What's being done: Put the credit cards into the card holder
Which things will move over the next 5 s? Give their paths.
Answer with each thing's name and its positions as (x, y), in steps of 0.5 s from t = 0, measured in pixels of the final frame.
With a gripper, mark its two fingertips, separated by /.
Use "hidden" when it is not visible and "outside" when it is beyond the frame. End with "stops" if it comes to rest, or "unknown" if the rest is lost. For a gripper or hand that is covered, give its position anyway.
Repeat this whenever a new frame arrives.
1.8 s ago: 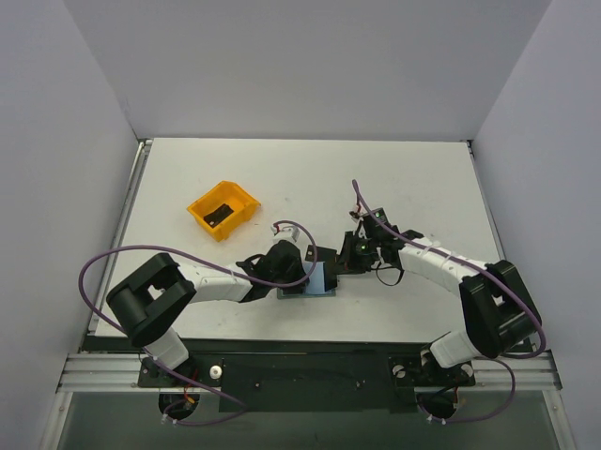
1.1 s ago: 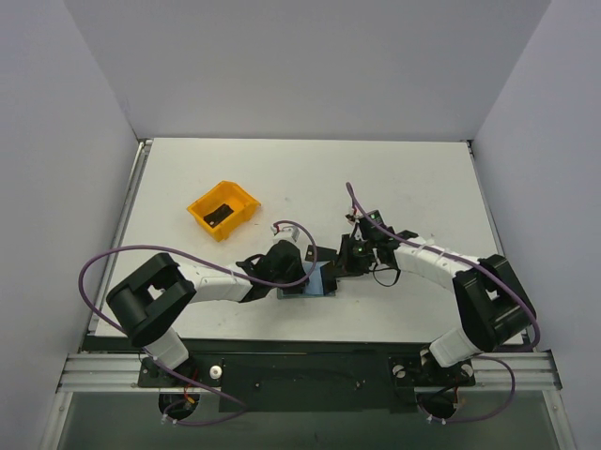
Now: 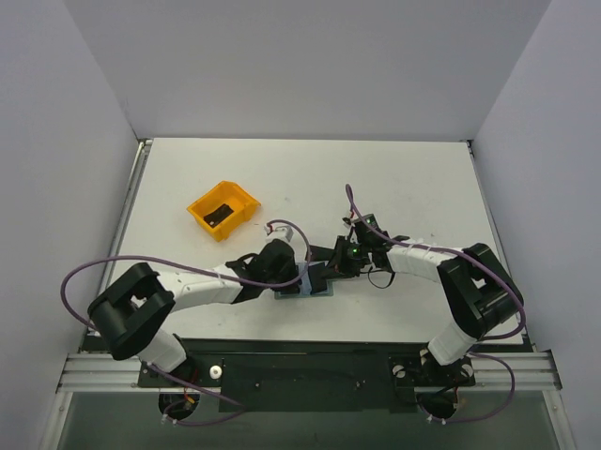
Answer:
black credit card: (319, 278) (319, 278) (304, 278) (301, 272) (330, 268) (335, 271) (332, 272) (332, 270) (332, 272) (326, 274) (325, 274)
robot's left gripper: (300, 281)/(300, 281) (274, 286)/(274, 286) (278, 283)/(278, 283) (278, 283)/(278, 283) (277, 283)/(277, 283) (277, 284)/(277, 284) (277, 284)/(277, 284) (277, 284)/(277, 284) (277, 284)/(277, 284) (270, 278)/(270, 278) (308, 271)/(308, 271)
robot's right gripper: (321, 276)/(321, 276) (321, 276)/(321, 276) (305, 274)/(305, 274) (303, 270)/(303, 270) (338, 259)/(338, 259) (336, 268)/(336, 268) (334, 270)/(334, 270) (334, 267)/(334, 267) (333, 271)/(333, 271) (328, 272)/(328, 272) (327, 272)/(327, 272)

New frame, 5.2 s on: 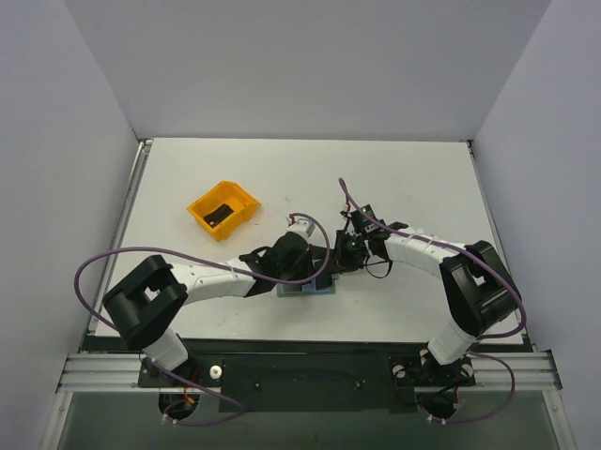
black credit card: (325, 274) (325, 274) (327, 274) (326, 274) (324, 274) (321, 273) (318, 273) (306, 277) (311, 269) (309, 272) (309, 276)
robot's left gripper: (315, 273)/(315, 273) (311, 275)/(311, 275) (304, 277)/(304, 277) (303, 277)/(303, 277) (303, 277)/(303, 277) (302, 271)/(302, 271) (281, 270)/(281, 270) (271, 273)/(271, 273) (275, 273)/(275, 273) (275, 275)/(275, 275) (274, 279)/(274, 279)
robot's right gripper: (327, 272)/(327, 272) (327, 272)/(327, 272) (329, 271)/(329, 271) (329, 272)/(329, 272) (324, 273)/(324, 273) (321, 273)/(321, 273) (317, 273)/(317, 273) (301, 279)/(301, 279) (313, 267)/(313, 267) (312, 270)/(312, 270) (312, 275)/(312, 275)

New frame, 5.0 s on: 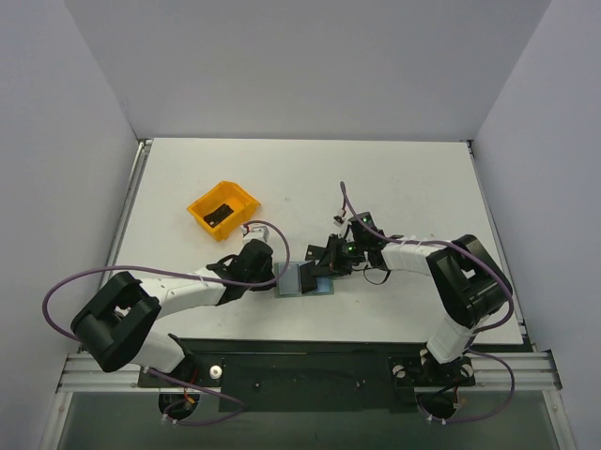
black credit card: (309, 277) (307, 277) (306, 278) (304, 277) (299, 276) (292, 278) (293, 278) (294, 278) (294, 278) (296, 277) hidden
robot's right gripper: (312, 275)/(312, 275) (309, 275)/(309, 275) (309, 276)/(309, 276) (309, 273)/(309, 273) (301, 276)/(301, 276) (294, 277)/(296, 277) (304, 265)/(318, 265) (320, 276)/(341, 273) (343, 275)/(345, 275) (328, 259)/(328, 259) (287, 268)/(287, 268)

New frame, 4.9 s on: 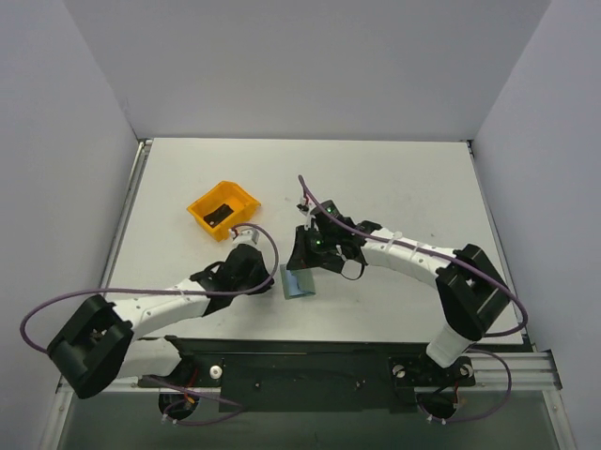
green card holder: (299, 279) (299, 279) (299, 279) (299, 279) (299, 279) (299, 278) (308, 265) (325, 241) hidden (315, 296) (315, 296)
robot's left gripper: (272, 280)/(272, 280) (248, 276)/(248, 276) (246, 265)/(246, 265) (296, 250)/(296, 250) (295, 275)/(295, 275) (291, 279)/(291, 279) (291, 279)/(291, 279) (265, 262)/(267, 262) (246, 262)/(247, 262) (251, 265)/(252, 265) (305, 276)/(306, 276)
robot's right gripper: (288, 268)/(288, 268) (272, 287)/(276, 287) (282, 252)/(292, 252) (315, 268)/(327, 269) (317, 266)/(328, 268) (309, 273)/(320, 275) (305, 279)/(306, 279) (330, 245)/(331, 245) (324, 292)/(326, 290) (313, 280)/(323, 277) (355, 272)/(355, 272)

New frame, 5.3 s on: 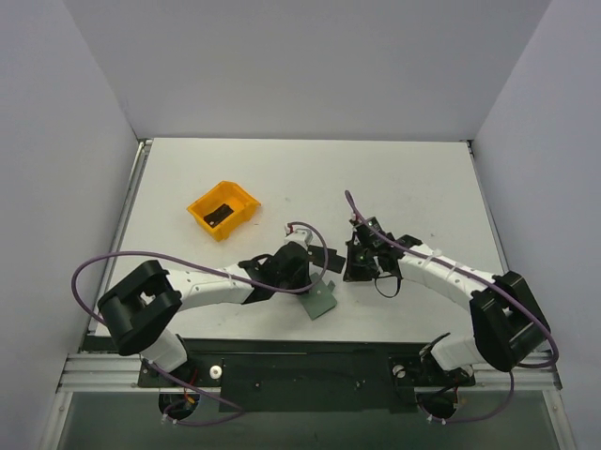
robot's right gripper: (344, 279)/(344, 279) (333, 283)/(333, 283) (326, 287)/(326, 287) (322, 287)/(322, 287) (321, 290)/(322, 290) (321, 289)/(322, 289) (323, 288)/(324, 288) (321, 293)/(322, 293) (320, 295)/(321, 295) (317, 295)/(318, 295) (319, 286)/(320, 286)

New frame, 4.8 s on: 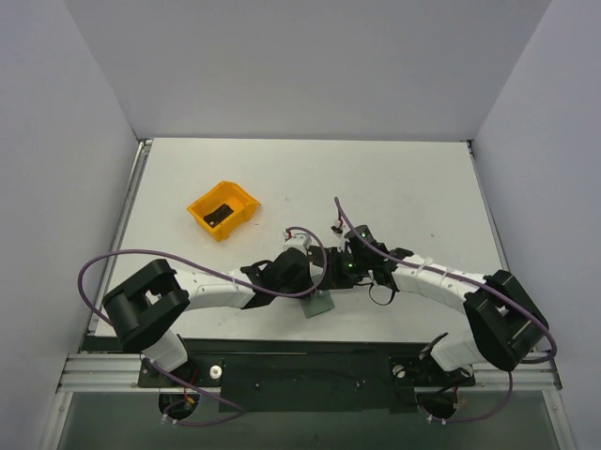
robot's left gripper: (313, 288)/(314, 288) (313, 288)/(314, 288) (313, 288)/(314, 288) (313, 288)/(314, 288) (313, 288)/(314, 288) (313, 288)/(313, 288) (312, 288)/(312, 288) (300, 281)/(300, 281) (293, 277)/(293, 277) (285, 275)/(286, 275) (237, 251)/(266, 247)
robot's right gripper: (318, 287)/(319, 287) (323, 291)/(324, 291) (321, 293)/(322, 293) (319, 293)/(320, 293) (318, 292)/(318, 292) (317, 292)/(317, 292) (317, 293)/(317, 293) (317, 291)/(317, 291) (315, 289)/(315, 289) (316, 283)/(317, 283) (350, 250)/(377, 249)

